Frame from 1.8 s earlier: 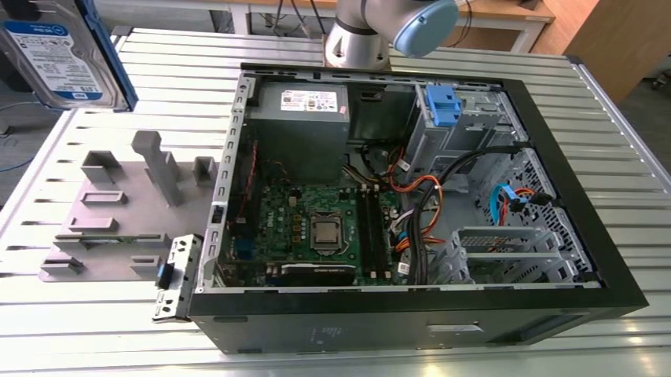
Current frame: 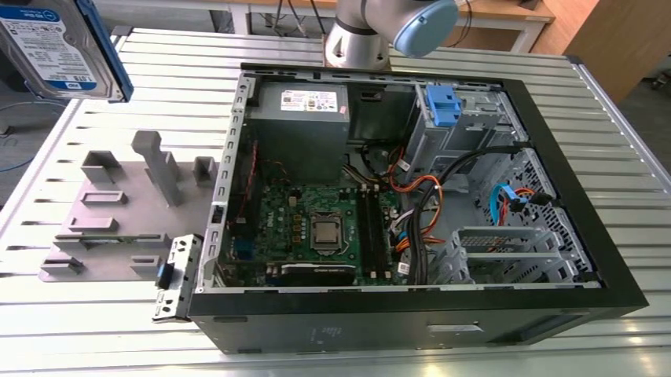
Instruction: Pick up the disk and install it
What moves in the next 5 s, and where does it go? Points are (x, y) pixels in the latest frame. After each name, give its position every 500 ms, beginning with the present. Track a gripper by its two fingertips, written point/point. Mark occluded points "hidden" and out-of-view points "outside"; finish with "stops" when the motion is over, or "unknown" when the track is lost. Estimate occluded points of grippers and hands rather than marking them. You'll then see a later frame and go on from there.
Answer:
hard disk in blue caddy: (51, 40) (50, 37) (48, 34) (47, 31) (47, 29) (46, 27) (45, 25) (46, 24) (49, 25) (52, 25) (55, 25)
gripper: outside/(24, 5) outside/(24, 4) outside/(22, 1) outside outside outside outside outside outside outside outside

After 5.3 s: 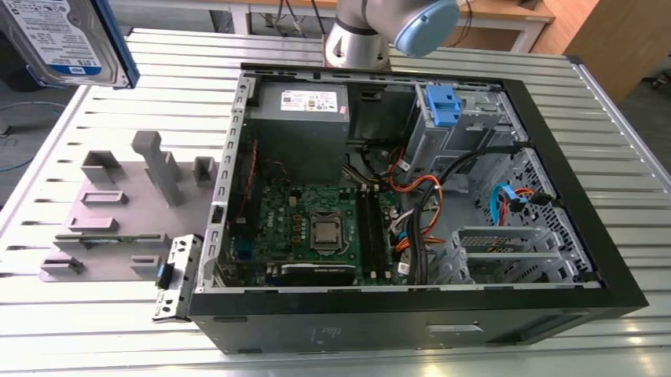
hard disk in blue caddy: (58, 25) (60, 25) (62, 26) (64, 26) (65, 26) (66, 26) (68, 26) (69, 26) stops

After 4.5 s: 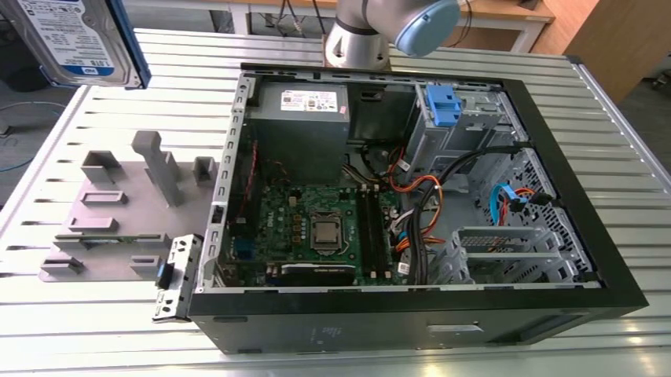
hard disk in blue caddy: (71, 26) (73, 26) (75, 26) (78, 26) (81, 27) (85, 27) (88, 27) stops

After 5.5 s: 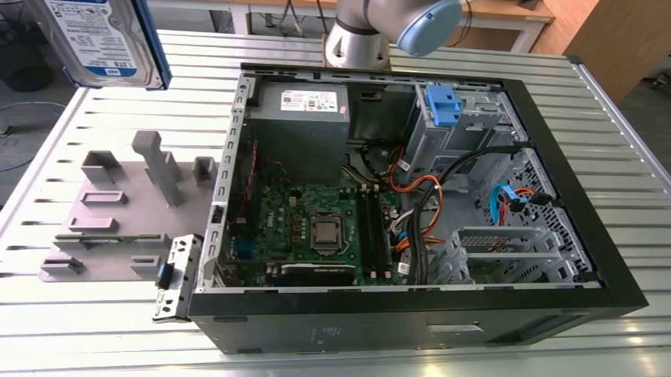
hard disk in blue caddy: (97, 27) (113, 28) (129, 28) (149, 29) (168, 29) (189, 31) (211, 31) (231, 32) (251, 34) (270, 34) (287, 35)

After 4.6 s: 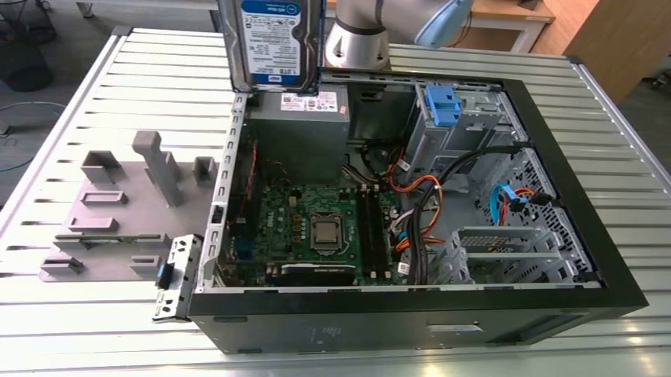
hard disk in blue caddy: (274, 35) (291, 35) (303, 36) (311, 36) (313, 36) (314, 37) (316, 37) (319, 37) (321, 37) stops
gripper: outside outside outside outside outside outside/(314, 0) outside/(317, 0) outside/(320, 0) outside/(323, 1) stops

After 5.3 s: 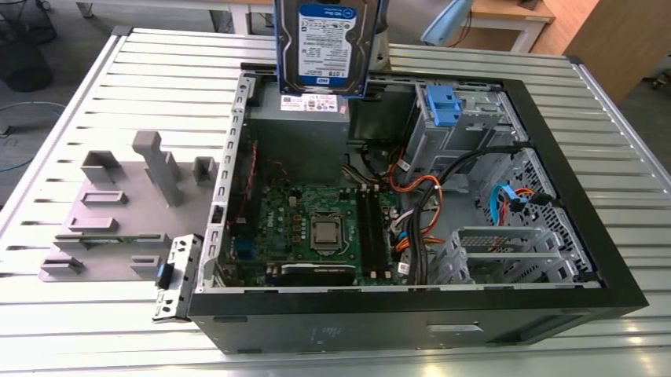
hard disk in blue caddy: (328, 38) (330, 38) (333, 38) (336, 38) (341, 39) (344, 39) (346, 39) stops
gripper: outside/(329, 1) outside/(330, 1) outside/(334, 1) outside/(339, 2) outside/(344, 2) outside/(347, 2) outside/(349, 2) stops

